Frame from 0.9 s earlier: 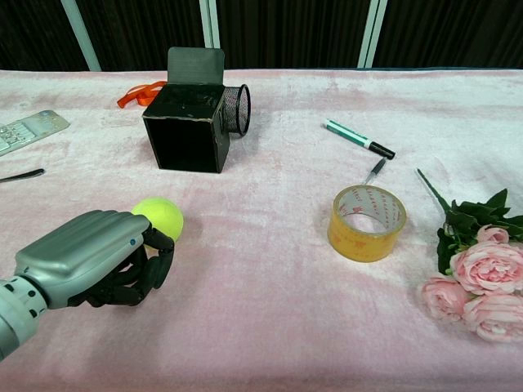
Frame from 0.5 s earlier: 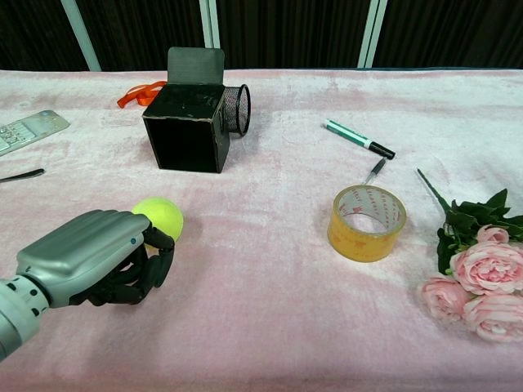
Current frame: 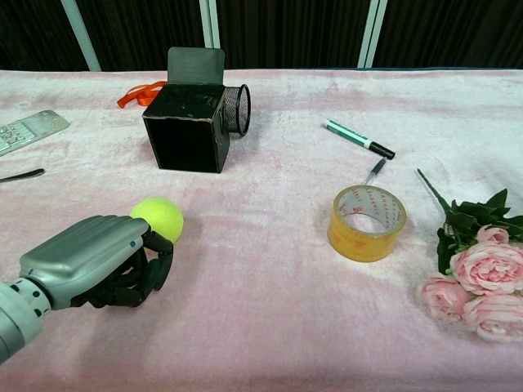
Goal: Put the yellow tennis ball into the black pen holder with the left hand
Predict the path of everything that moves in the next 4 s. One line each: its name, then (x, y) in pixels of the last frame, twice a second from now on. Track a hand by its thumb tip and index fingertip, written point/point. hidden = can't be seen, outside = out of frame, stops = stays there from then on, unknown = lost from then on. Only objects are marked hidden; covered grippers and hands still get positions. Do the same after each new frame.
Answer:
yellow tennis ball: (157, 223) (157, 223) (167, 198) (185, 164) (196, 144) (201, 138) stops
left robot hand: (154, 265)/(157, 287) (161, 263)/(163, 284) (173, 230)/(177, 249) (194, 195)/(198, 211) (206, 174)/(208, 190) (211, 166)/(214, 182) (206, 166)/(210, 180) (199, 176)/(202, 190) (137, 202)/(137, 224)

